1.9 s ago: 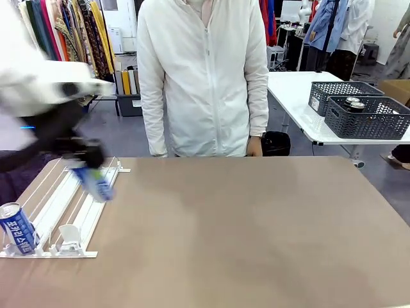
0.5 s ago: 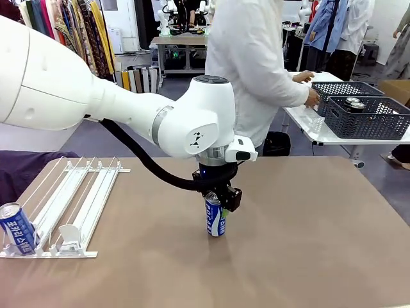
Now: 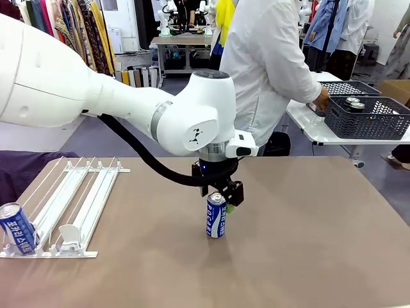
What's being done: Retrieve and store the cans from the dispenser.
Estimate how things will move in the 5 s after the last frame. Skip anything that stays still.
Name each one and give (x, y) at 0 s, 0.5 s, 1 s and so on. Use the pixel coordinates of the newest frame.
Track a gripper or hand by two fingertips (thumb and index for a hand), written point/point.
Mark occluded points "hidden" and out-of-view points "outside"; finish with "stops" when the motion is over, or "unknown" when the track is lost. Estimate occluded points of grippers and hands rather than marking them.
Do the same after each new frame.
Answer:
blue Pocari Sweat can: (217, 215) (217, 215) (217, 215) (217, 215) (217, 215) (217, 215) (217, 215) (217, 215) (217, 215) (217, 214) (311, 147)
dark gray plastic basket: (345, 99) (374, 51) (351, 123) (334, 182) (336, 185) (339, 189) stops
hand on the left: (327, 92)/(329, 104) (359, 62)/(363, 69) (320, 105)/(320, 119) (280, 142)/(278, 160) (238, 151)/(234, 165) (195, 160)/(191, 169) (171, 165)/(166, 172) (182, 158)/(178, 165) (205, 150)/(204, 158) (225, 193)/(225, 207) (310, 121)/(307, 135)
hand on the right: (313, 83)/(320, 80) (331, 55)/(337, 50) (331, 105)/(337, 100) (325, 146)/(331, 141) (295, 150)/(301, 150) (265, 155)/(271, 159) (248, 158)/(253, 165) (251, 159)/(256, 166) (256, 156)/(261, 163) (262, 153)/(267, 158) (277, 154)/(282, 160)
robot's left gripper: (229, 212)/(207, 197) (195, 155)/(169, 145) (48, 137)/(38, 148) outside outside outside (3, 170)/outside outside (1, 186)/outside (22, 201)/outside (28, 217)/outside

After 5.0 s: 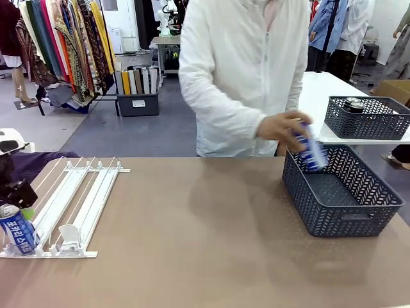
blue Pocari Sweat can: (311, 147) (331, 170) stops
blue Pocari Sweat can: (19, 229) (19, 229) (18, 226) (17, 223) (16, 216) (13, 198) (10, 180) (41, 173) (122, 185) (203, 197) (218, 203)
hand on the left: (310, 121)/(307, 135) (348, 156)/(342, 167) (287, 157)/(282, 167) (226, 159)/(221, 167) (177, 160)/(173, 167) (178, 159)/(174, 167) (178, 158)/(174, 166) (181, 158)/(177, 166) (187, 161)/(183, 168) (194, 163)/(189, 170) (197, 164)/(193, 171)
hand on the right: (277, 154)/(282, 160) (288, 151)/(292, 158) (276, 152)/(280, 159) (264, 153)/(268, 161) (254, 154)/(258, 162) (252, 154)/(256, 162) (250, 154)/(254, 162) (251, 154)/(256, 163) (258, 155)/(262, 163) (265, 156)/(269, 164) (269, 157)/(273, 165)
robot's left gripper: (28, 217)/outside (29, 225)/outside (27, 225)/outside (24, 225)/(3, 225) (20, 211)/outside (9, 161)/outside (10, 162)/outside (47, 161)/(27, 158) (210, 174)/(195, 166) (225, 195)/(212, 186) (225, 210)/(211, 199)

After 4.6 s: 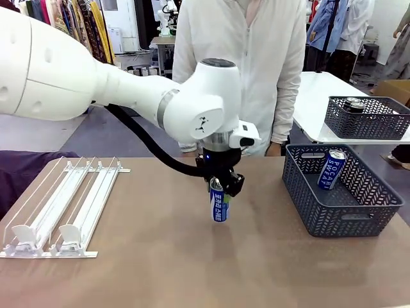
blue Pocari Sweat can: (219, 200) (218, 204) (217, 209) (217, 209) (217, 209) (278, 174) (313, 155) (312, 162) (311, 169) (311, 173) (311, 173)
hand on the left: (195, 164)/(190, 171) (198, 164)/(193, 171) (201, 164)/(196, 171) (207, 164)/(198, 173) (229, 180)/(203, 196) (288, 155)/(278, 170) (304, 143)/(302, 157) (255, 150)/(252, 161) (206, 157)/(202, 166) (181, 161)/(177, 169) (221, 153)/(217, 163)
hand on the right: (266, 156)/(270, 164) (269, 158)/(274, 165) (272, 159)/(277, 166) (266, 158)/(271, 165) (265, 156)/(268, 164) (270, 155)/(274, 162) (271, 155)/(276, 162) (265, 155)/(270, 162) (259, 155)/(264, 162) (259, 154)/(264, 161) (285, 151)/(292, 153)
robot's left gripper: (226, 200)/(212, 190) (224, 211)/(210, 200) (226, 208)/(209, 196) (224, 162)/(199, 146) (118, 125)/(103, 125) outside stops

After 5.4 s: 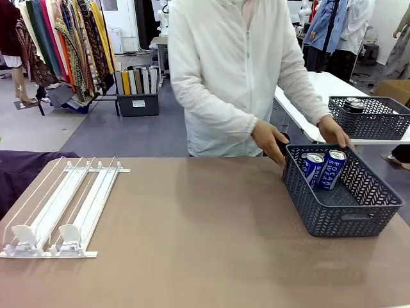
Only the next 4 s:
blue Pocari Sweat can: (331, 170) (326, 149) (326, 122) (327, 95) (333, 93) (341, 99) stops
blue Pocari Sweat can: (311, 173) (309, 152) (315, 121) (320, 90) (327, 89) (333, 94) stops
dark gray plastic basket: (341, 191) (334, 164) (334, 131) (334, 98) (339, 95) (345, 99) stops
hand on the left: (288, 141)/(284, 162) (289, 132)/(291, 150) (307, 113)/(308, 127) (325, 94)/(324, 103) (313, 104)/(309, 113) (294, 123)/(286, 132) (199, 163)/(195, 171) (167, 163)/(162, 171) (171, 165)/(166, 173)
hand on the right: (343, 146)/(350, 144) (318, 126)/(329, 125) (313, 105)/(322, 103) (308, 83)/(315, 80) (299, 89)/(306, 88) (289, 103)/(297, 103) (263, 153)/(268, 158) (240, 154)/(246, 161) (251, 154)/(256, 159)

